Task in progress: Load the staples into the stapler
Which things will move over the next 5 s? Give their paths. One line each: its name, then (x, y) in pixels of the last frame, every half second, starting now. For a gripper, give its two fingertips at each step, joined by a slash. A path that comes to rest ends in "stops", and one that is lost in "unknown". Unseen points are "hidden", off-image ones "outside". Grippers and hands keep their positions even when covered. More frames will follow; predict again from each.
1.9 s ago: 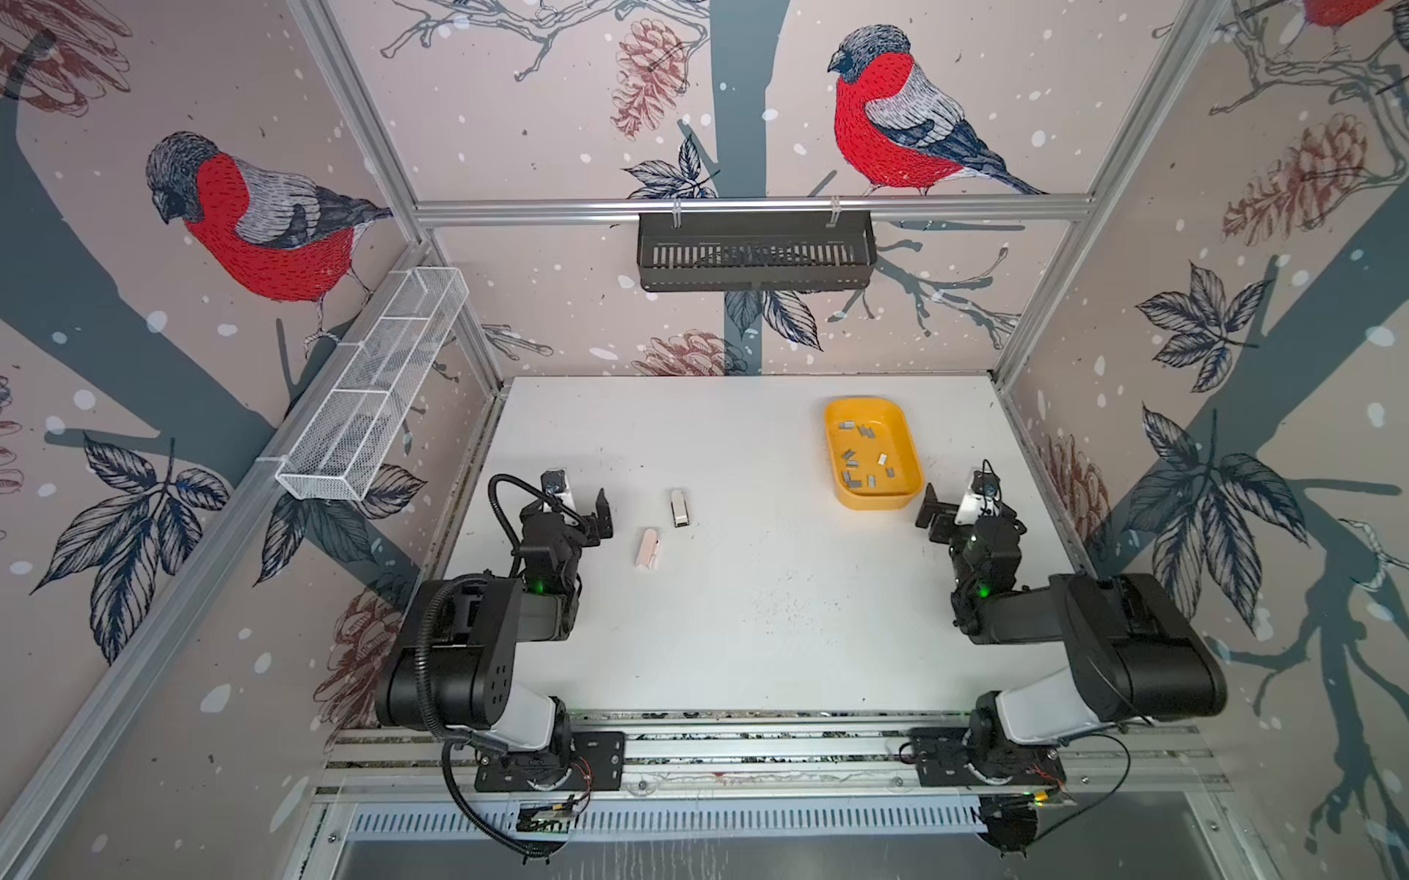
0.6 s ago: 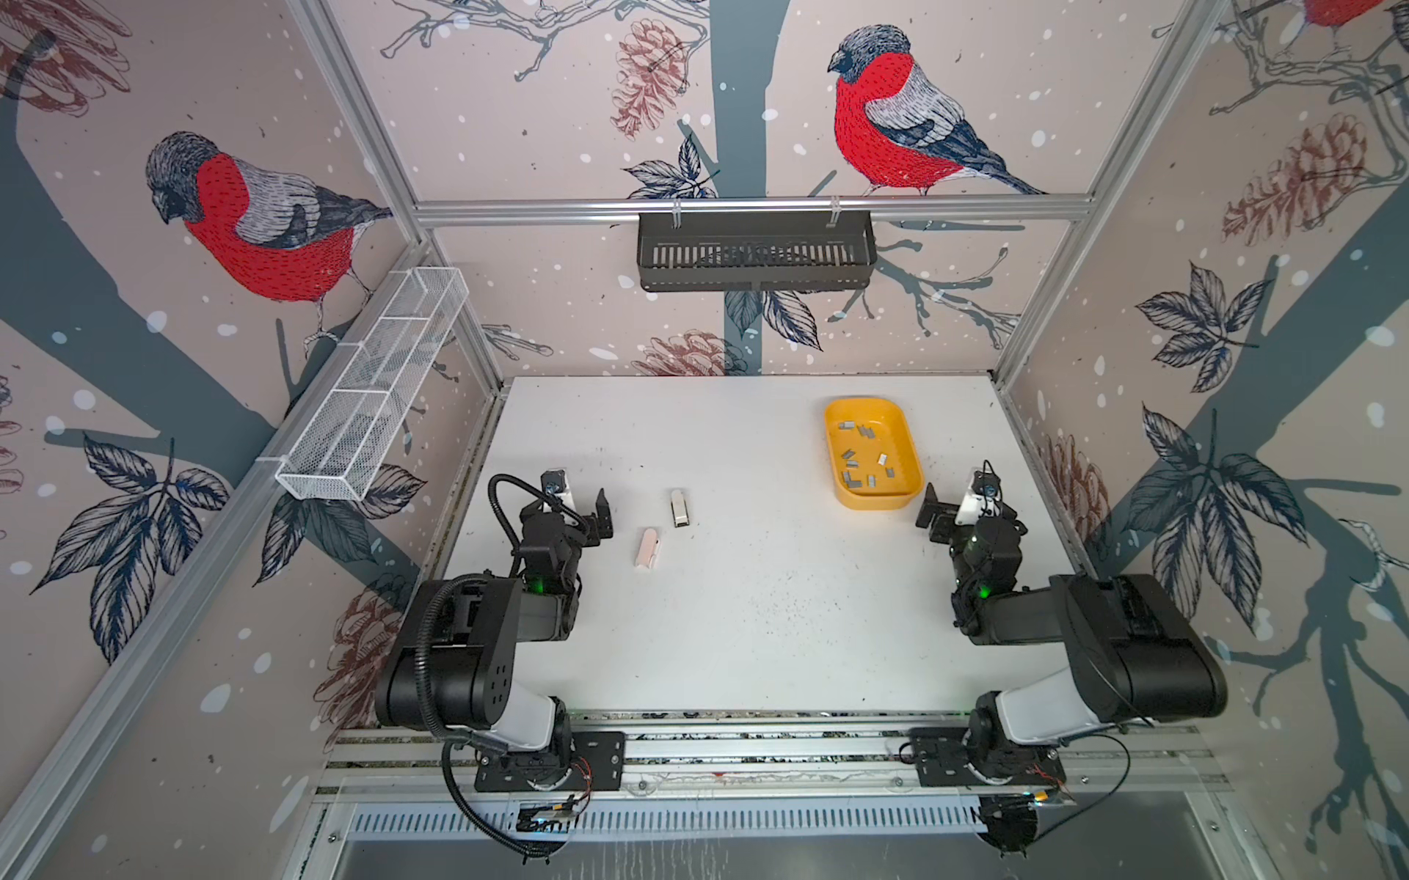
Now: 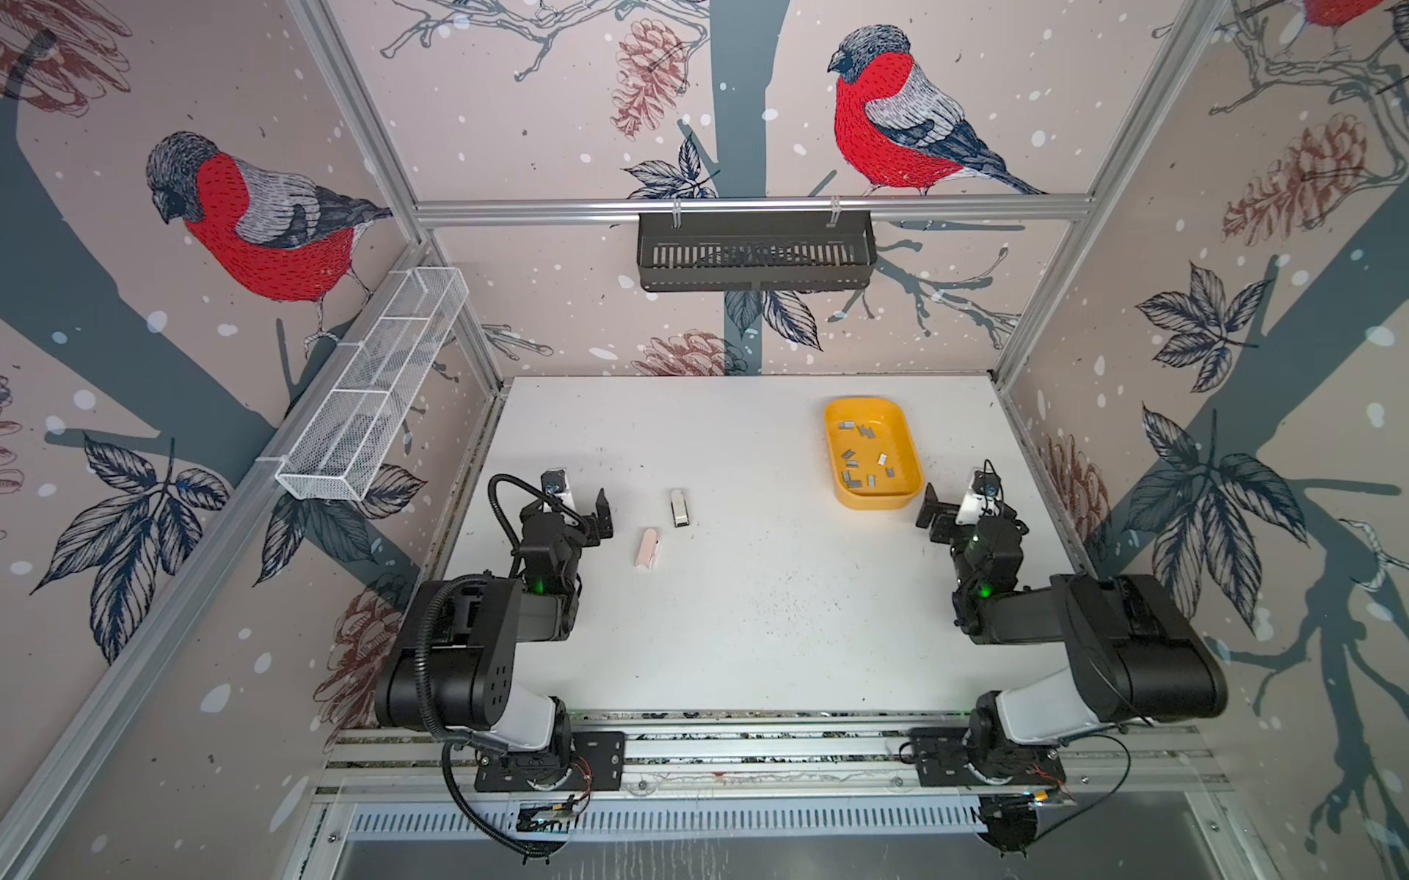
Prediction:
robot's left gripper: (548, 496)/(601, 492) (548, 471)/(605, 467) (588, 457)/(643, 450) (635, 482)/(679, 475) (654, 486)/(694, 481) (661, 492)/(699, 490) (658, 495)/(695, 494) (664, 495)/(694, 494) (668, 497)/(690, 497) stops
robot's right gripper: (930, 487)/(986, 495) (931, 472)/(990, 482) (884, 487)/(936, 487) (796, 553)/(836, 527) (800, 561)/(841, 535) stops

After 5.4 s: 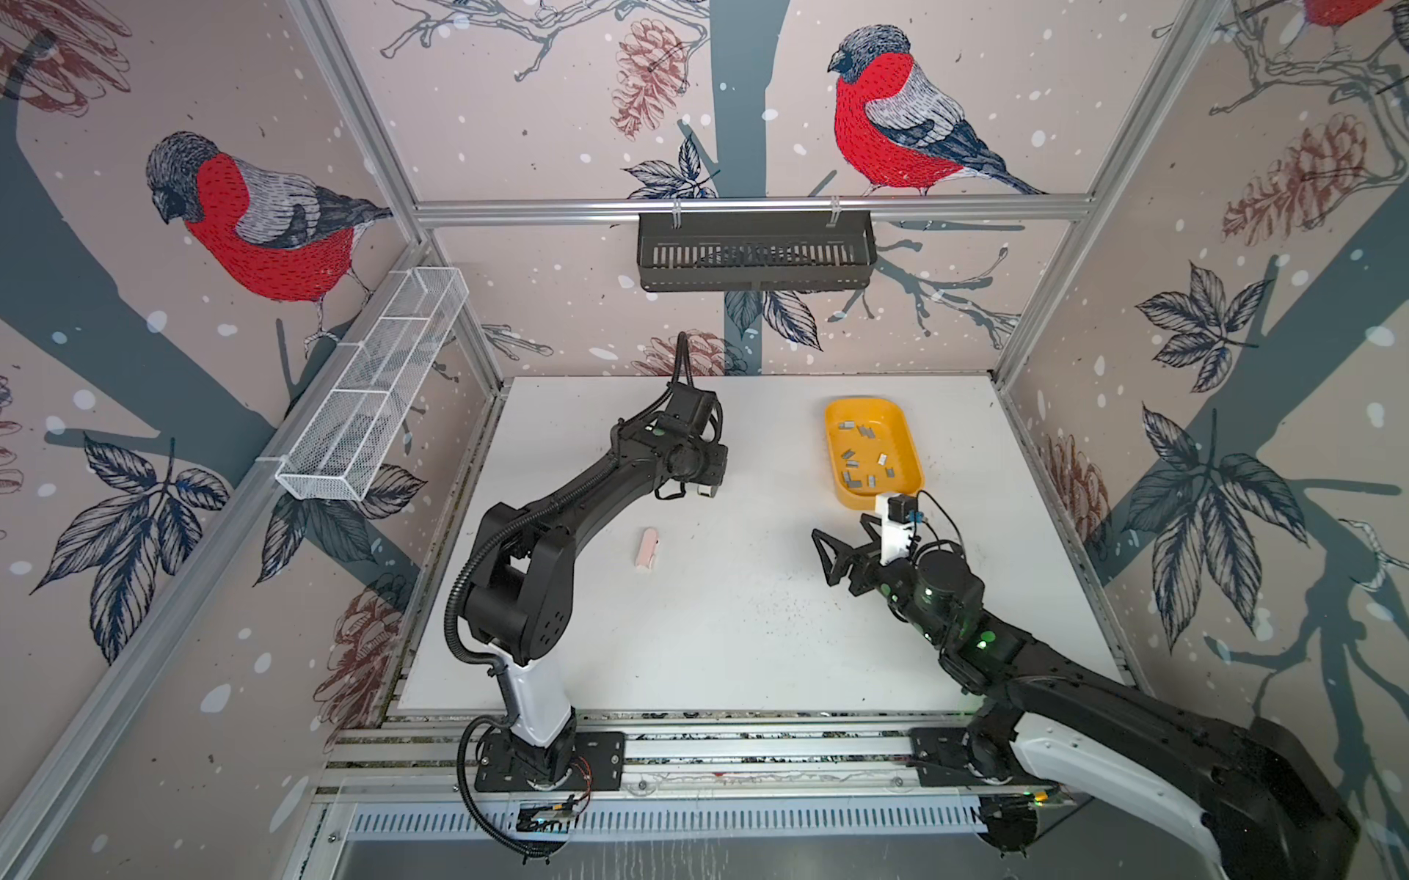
beige mini stapler: (704, 484) (761, 489) (776, 497) (781, 502) (783, 507) stops
robot's left gripper: (708, 465)/(720, 468) (765, 468)/(774, 474) (773, 481)/(781, 489) (781, 486)/(789, 494) stops
robot's right gripper: (814, 532)/(860, 517) (829, 481)/(869, 484) (808, 486)/(841, 491) (797, 491)/(830, 497) (796, 493)/(831, 502) (792, 500)/(827, 509) (790, 502)/(826, 511) (798, 519)/(839, 530) (812, 502)/(846, 514) (799, 499)/(825, 510) (796, 498)/(822, 511)

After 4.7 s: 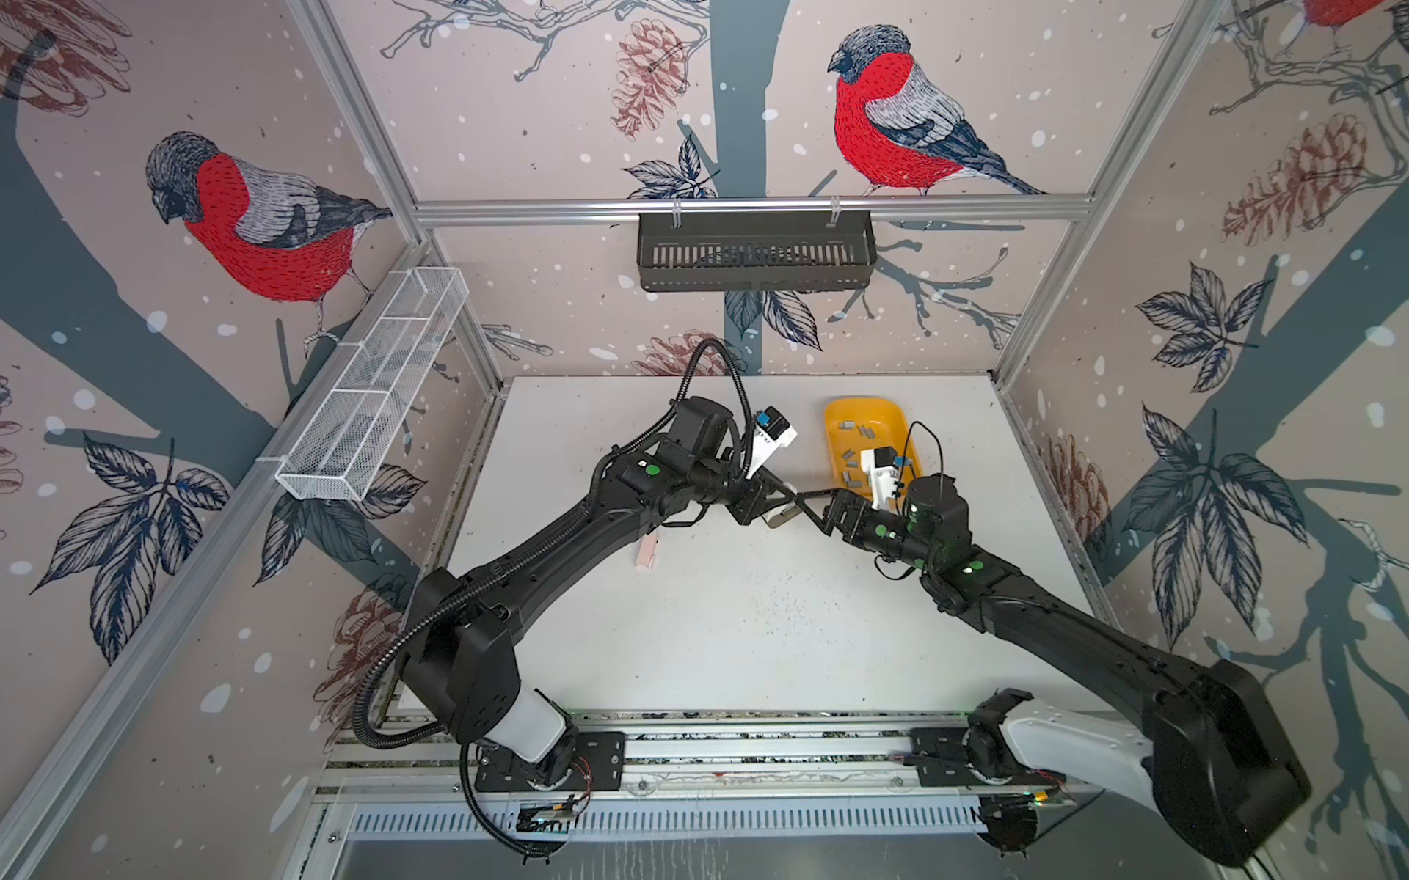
beige mini stapler: (784, 515) (782, 515) (775, 521) (768, 521) (777, 521) (779, 530) (783, 531) (785, 532) (802, 548) (822, 567) (828, 580)
robot's left gripper: (785, 488)/(793, 497) (785, 488)/(793, 497) (785, 487)/(793, 496) (783, 482)/(790, 491) (790, 484)/(794, 492) (795, 492)/(796, 501) (798, 497)/(799, 505) (793, 479)/(801, 512) (772, 459)/(797, 501) stops
robot's right gripper: (797, 498)/(823, 510) (796, 499)/(823, 513) (781, 515)/(813, 526) (780, 519)/(813, 525) (800, 531)/(817, 509) (781, 543)/(784, 519) (773, 536)/(775, 523) (776, 529)/(779, 520) (804, 533)/(813, 527) (815, 573)/(827, 567) (820, 590)/(833, 585)

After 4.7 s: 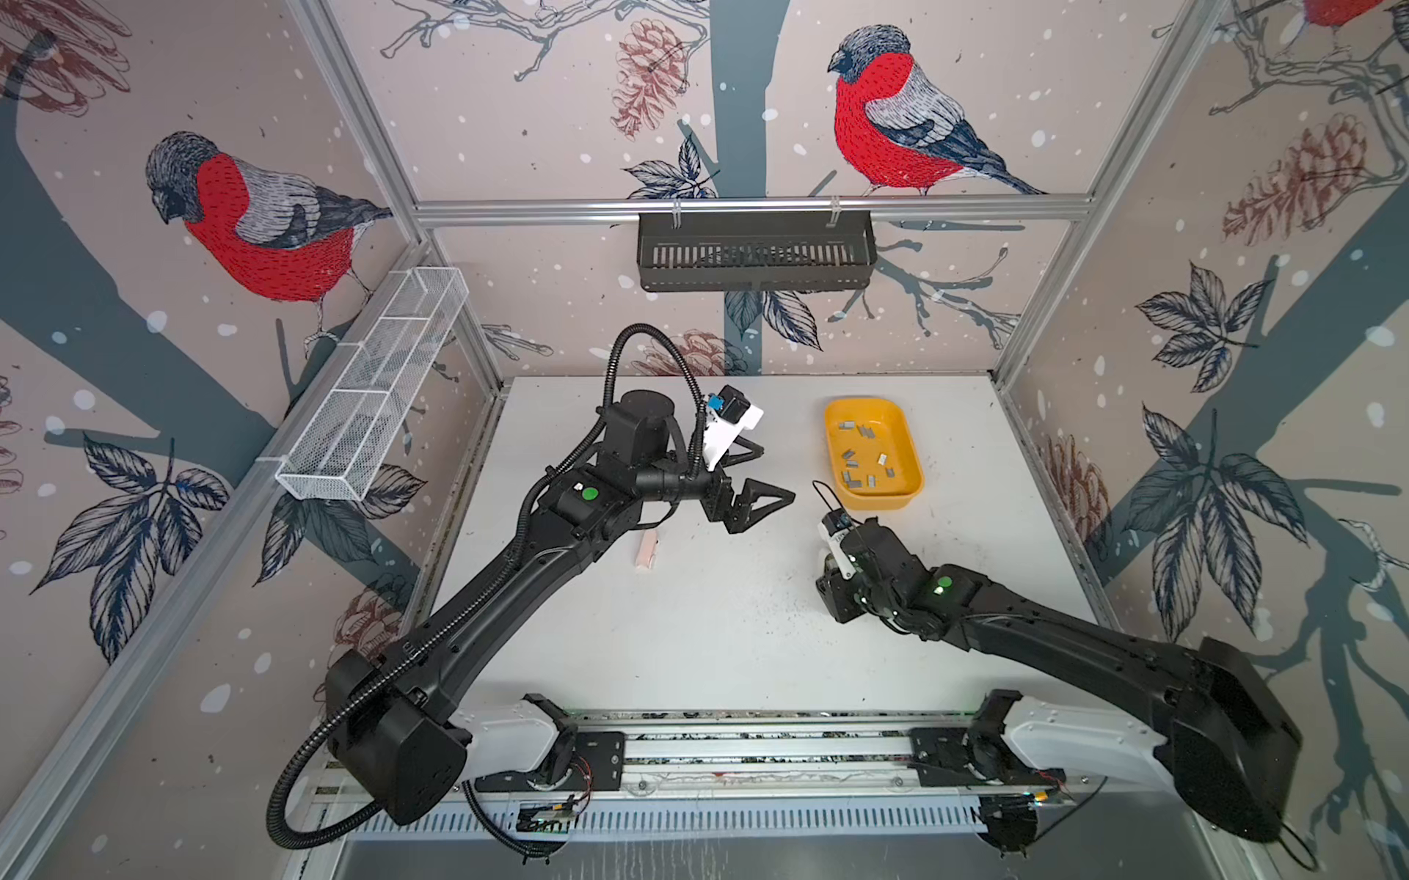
robot's left gripper: (764, 452)/(793, 497) (764, 456)/(792, 502) (763, 456)/(792, 503) (764, 454)/(792, 502) (764, 454)/(793, 502) (742, 455)/(782, 494) (640, 497)/(692, 505) (621, 512)/(671, 518) (631, 526)/(673, 535) (638, 536)/(666, 543) (644, 537)/(661, 541)
robot's right gripper: (819, 584)/(831, 579) (818, 593)/(830, 587) (812, 597)/(827, 590) (806, 591)/(836, 578) (807, 579)/(849, 565) (802, 599)/(839, 576) (756, 601)/(787, 564) (728, 630)/(760, 584) stops

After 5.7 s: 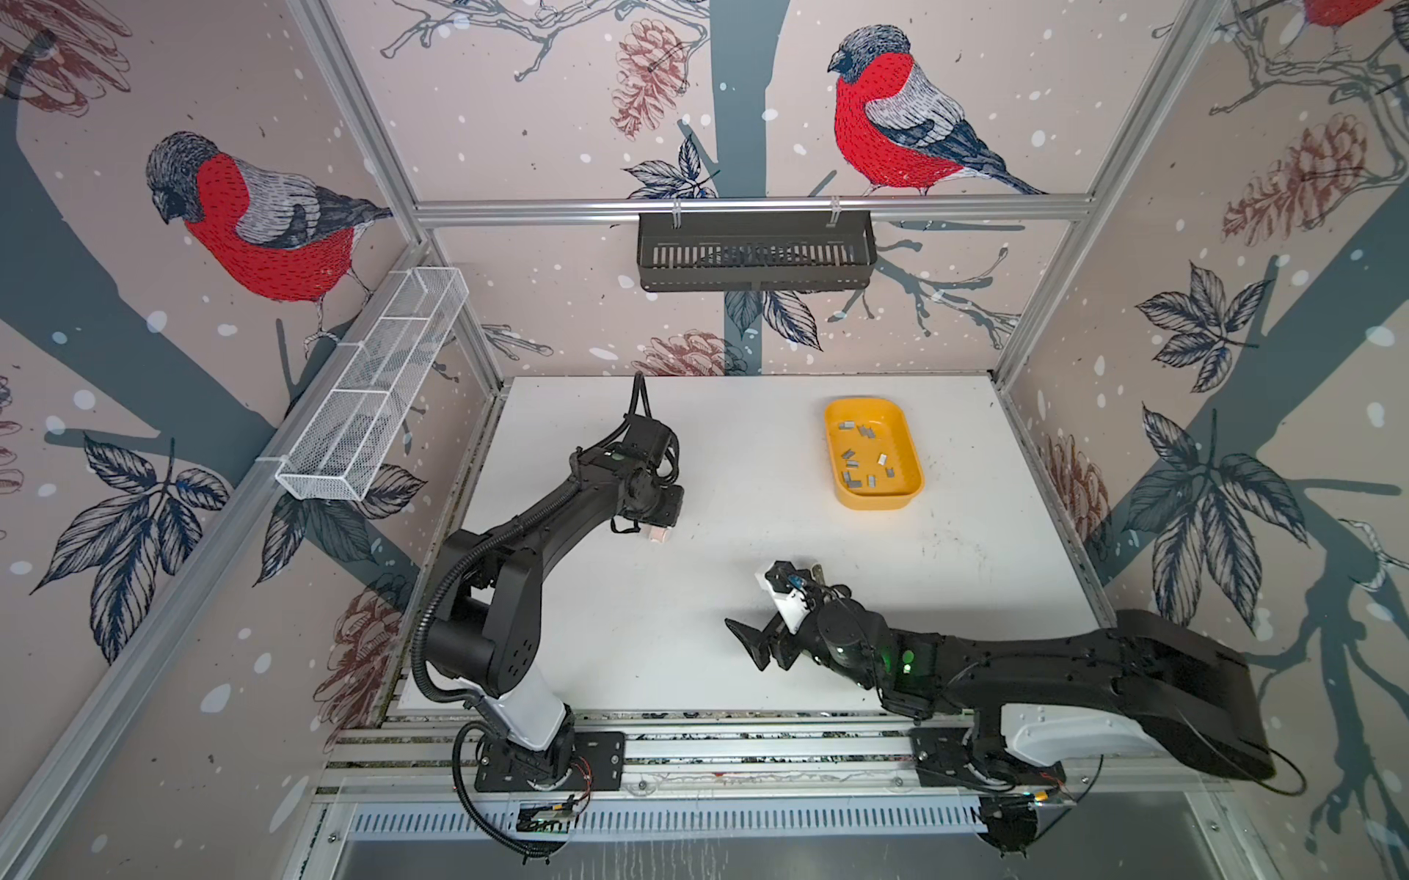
pink mini stapler: (658, 524) (738, 504) (789, 508) (802, 522) (804, 527) (803, 531) (799, 531) (786, 527) (791, 533) (791, 542) (790, 545)
robot's left gripper: (660, 511)/(672, 514) (738, 466)/(748, 472) (785, 489)/(793, 498) (801, 500)/(809, 509) (802, 504)/(810, 513) (801, 504)/(808, 514) (799, 503)/(807, 513) (795, 486)/(802, 495) (802, 496)/(805, 506) (804, 511)/(805, 521) (804, 511)/(805, 522)
robot's right gripper: (727, 620)/(764, 576) (768, 533)/(814, 511) (820, 507)/(863, 497) (824, 500)/(863, 495) (819, 500)/(857, 497) (819, 506)/(859, 505) (809, 518)/(848, 513) (792, 534)/(830, 521) (813, 530)/(839, 507) (793, 559)/(799, 528) (779, 558)/(782, 539)

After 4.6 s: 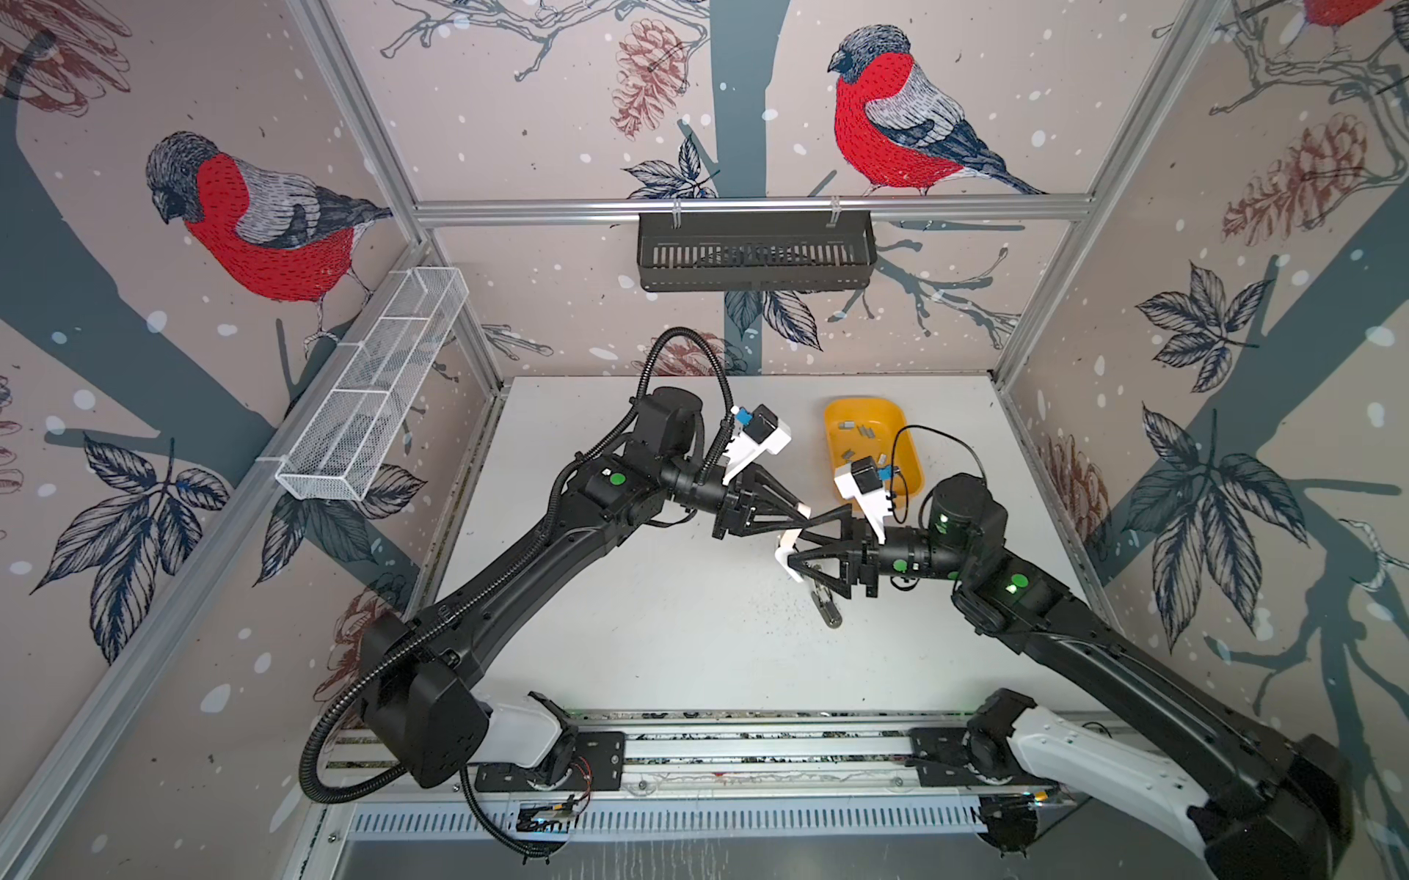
pink mini stapler: (790, 543) (790, 545) (792, 546) (797, 564) (785, 580) (776, 597) stops
robot's left gripper: (804, 511)/(805, 522) (804, 511)/(805, 522) (804, 507)/(804, 530) (755, 508)/(773, 563) (717, 557)/(740, 610) (717, 561)/(740, 614) (718, 561)/(740, 613) (718, 562)/(741, 613) (719, 562)/(741, 614) (726, 533)/(752, 581) (765, 457)/(795, 499)
robot's right gripper: (789, 560)/(794, 531) (778, 557)/(781, 540) (779, 553)/(781, 541) (784, 573)/(791, 562) (774, 592)/(786, 584) (770, 599)/(784, 594) (764, 600)/(779, 595) (763, 605)/(778, 600) (759, 606)/(780, 599) (766, 590)/(798, 582) (830, 510)/(860, 510)

